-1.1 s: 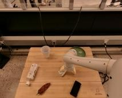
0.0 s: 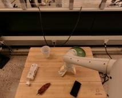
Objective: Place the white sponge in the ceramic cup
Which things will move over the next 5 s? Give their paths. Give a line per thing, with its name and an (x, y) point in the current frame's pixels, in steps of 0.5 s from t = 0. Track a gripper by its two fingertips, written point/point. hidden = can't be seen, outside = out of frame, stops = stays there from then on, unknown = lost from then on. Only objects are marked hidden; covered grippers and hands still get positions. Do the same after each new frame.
white sponge: (63, 73) (64, 74) (66, 74) (65, 71) (64, 64) (61, 56) (57, 52) (53, 48) (49, 47) (47, 48) (46, 49)
robot's right gripper: (74, 74)/(62, 73) (69, 73)/(64, 73) (67, 72)/(66, 72) (67, 68)/(66, 68) (65, 60)/(65, 60) (63, 54)/(62, 54) (58, 49)/(57, 49) (54, 46)/(53, 46) (50, 45)/(49, 45) (51, 46)/(45, 46) (53, 47)/(41, 47)

